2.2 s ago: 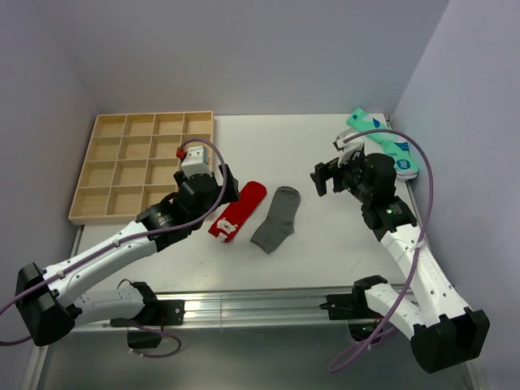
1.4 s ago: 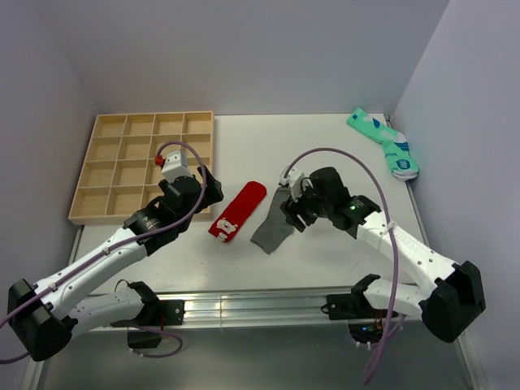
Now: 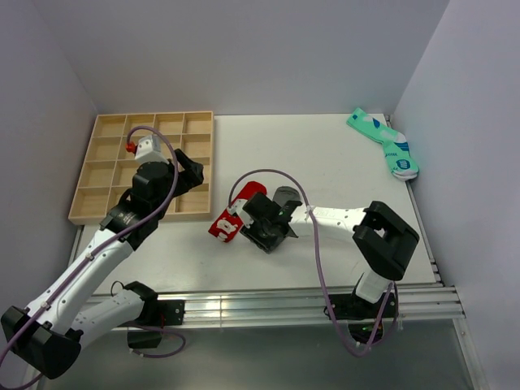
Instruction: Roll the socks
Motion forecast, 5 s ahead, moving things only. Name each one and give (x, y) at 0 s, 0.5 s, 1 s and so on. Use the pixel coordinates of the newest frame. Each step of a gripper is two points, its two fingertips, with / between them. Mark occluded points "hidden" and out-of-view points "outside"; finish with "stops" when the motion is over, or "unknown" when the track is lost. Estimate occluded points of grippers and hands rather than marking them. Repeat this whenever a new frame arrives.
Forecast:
robot's left gripper: (178, 174)/(200, 165) (181, 175)/(202, 166) (188, 180)/(209, 172) (209, 194)/(220, 191) (245, 210)/(254, 212) (261, 224)/(268, 228) (273, 229)/(280, 234) (275, 233)/(280, 238) (275, 237)/(280, 242) (277, 238)/(280, 241) (280, 240)/(280, 240)
robot's right gripper: (259, 247)/(264, 240) (256, 248)/(261, 240) (256, 245)/(257, 244) (273, 235)/(274, 234) (280, 245)/(280, 245) (281, 244)/(281, 243) (281, 244)/(281, 243) (282, 243)/(282, 243) stops

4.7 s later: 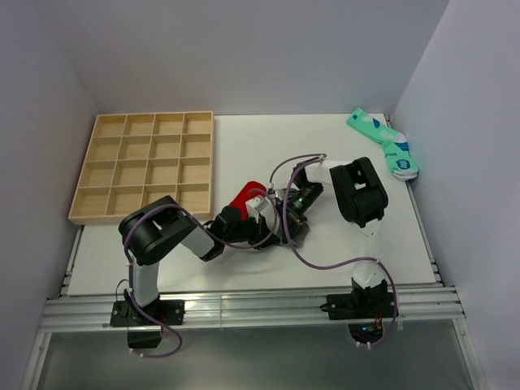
robot's right gripper: (284, 242)/(284, 242) (282, 236)/(288, 234) (287, 222)/(292, 220) (282, 218)/(286, 216) (279, 216)/(286, 212) (293, 194)/(303, 189) (311, 206)/(318, 198) (297, 245)/(297, 233) (292, 252)/(291, 242) (286, 248)/(285, 239) (286, 246)/(286, 241)

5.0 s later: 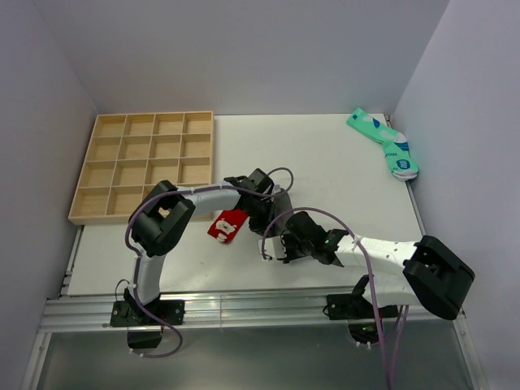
grey sock: (282, 218) (282, 218) (283, 219) (285, 218) (288, 215) (288, 216) (288, 217) (288, 218) (288, 218) (288, 221) (287, 227)
robot's left gripper: (275, 240)/(275, 240) (273, 242)/(275, 242) (271, 238)/(275, 237) (270, 233)/(275, 233) (275, 223)/(283, 227) (284, 227)/(292, 233) (289, 232)/(296, 238) (289, 234)/(296, 240) (289, 234)/(292, 237) (293, 237)/(294, 237) (289, 246)/(289, 247)
robot's right gripper: (286, 246)/(286, 242) (287, 246)/(287, 245) (293, 245)/(293, 245) (293, 239)/(293, 239) (296, 238)/(296, 238) (297, 237)/(297, 237) (298, 236)/(298, 236) (298, 235)/(298, 235) (298, 233)/(298, 233) (300, 235)/(304, 232) (307, 226)/(311, 218)

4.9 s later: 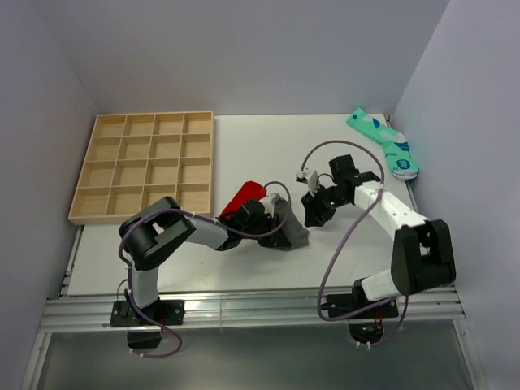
grey sock: (288, 226) (284, 235) (280, 235) stops
robot's left gripper: (289, 245)/(290, 245) (282, 256)/(283, 256) (281, 256)/(281, 256) (281, 257)/(281, 256) (277, 254)/(281, 253) (263, 243)/(269, 241) (260, 242)/(265, 242) (267, 237)/(275, 241) (271, 242)/(279, 247) (273, 246)/(279, 249) (277, 248)/(277, 248)
robot's right gripper: (305, 224)/(310, 217) (307, 247)/(308, 237) (294, 262)/(293, 250) (292, 262)/(290, 251) (289, 257)/(289, 253) (291, 265)/(290, 262) (290, 253)/(290, 252) (286, 253)/(286, 252) (286, 254)/(286, 253) (285, 251)/(285, 250) (283, 247)/(285, 243)

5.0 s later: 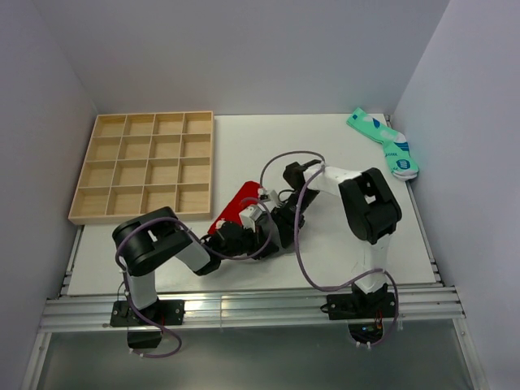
grey sock: (278, 235) (276, 239) (277, 242) (275, 243) (274, 243) (276, 238) (288, 238) (287, 238) (284, 237) stops
robot's left gripper: (277, 248)/(278, 248) (279, 251)/(279, 251) (275, 256)/(276, 256) (272, 258)/(273, 258) (271, 260)/(272, 260) (270, 251)/(272, 250) (274, 231)/(276, 231) (276, 231)/(278, 230) (261, 235)/(266, 234) (262, 241)/(269, 244) (274, 237)/(284, 246)
robot's right gripper: (283, 246)/(285, 242) (298, 233)/(302, 224) (299, 252)/(299, 239) (289, 266)/(287, 253) (283, 265)/(281, 257) (284, 257)/(284, 254) (299, 258)/(298, 256) (294, 252)/(294, 250) stops

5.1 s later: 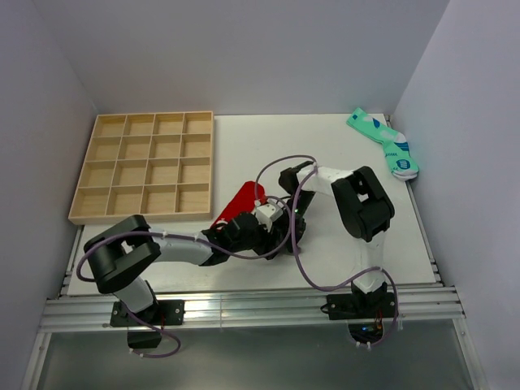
grey sock: (283, 235) (283, 236) (283, 236) (282, 239) (282, 243) (281, 245) (280, 245) (279, 245) (279, 241) (281, 238) (284, 234)
robot's left gripper: (274, 238)/(284, 247) (275, 241)/(283, 248) (282, 247)/(284, 248) (283, 252)/(285, 253) (281, 253)/(282, 253) (281, 256)/(282, 256) (280, 256)/(281, 256) (279, 253)/(280, 253) (269, 236)/(273, 236) (264, 237)/(269, 238) (278, 231)/(284, 235)
robot's right gripper: (290, 250)/(290, 249) (288, 248)/(288, 247) (288, 249)/(290, 244) (296, 234)/(299, 226) (304, 242)/(306, 230) (297, 263)/(294, 245) (292, 263)/(290, 247) (288, 254)/(288, 250) (289, 251)/(289, 248) (290, 249)/(290, 247) (291, 247)/(292, 246)

